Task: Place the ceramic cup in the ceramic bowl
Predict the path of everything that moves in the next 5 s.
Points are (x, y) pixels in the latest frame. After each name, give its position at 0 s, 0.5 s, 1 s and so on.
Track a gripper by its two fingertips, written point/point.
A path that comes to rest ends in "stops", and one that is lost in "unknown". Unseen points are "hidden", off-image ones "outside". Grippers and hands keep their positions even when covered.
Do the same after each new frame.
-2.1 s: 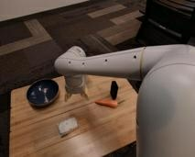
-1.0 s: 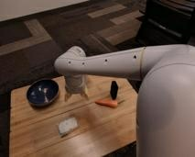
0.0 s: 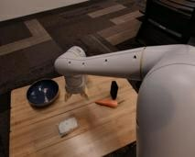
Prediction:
robot gripper: (66, 101)/(88, 100) (65, 101)/(88, 99) (65, 101)/(88, 99) (66, 96)/(87, 92) (69, 80)/(89, 72) (69, 76)/(88, 68) (68, 74)/(89, 66) (72, 76)/(89, 69) (77, 78)/(88, 72) (71, 74)/(79, 69) (62, 70)/(69, 66)

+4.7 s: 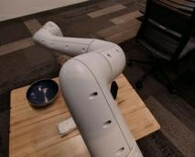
robot gripper: (66, 71)/(73, 67) (59, 70)/(67, 66) (54, 71)/(62, 67) (43, 82)/(50, 77) (34, 91)/(41, 86) (36, 93)/(42, 88) (36, 95)/(43, 89) (37, 97)/(43, 91) (39, 98)/(46, 92) (37, 97)/(43, 92) (36, 97)/(42, 91)

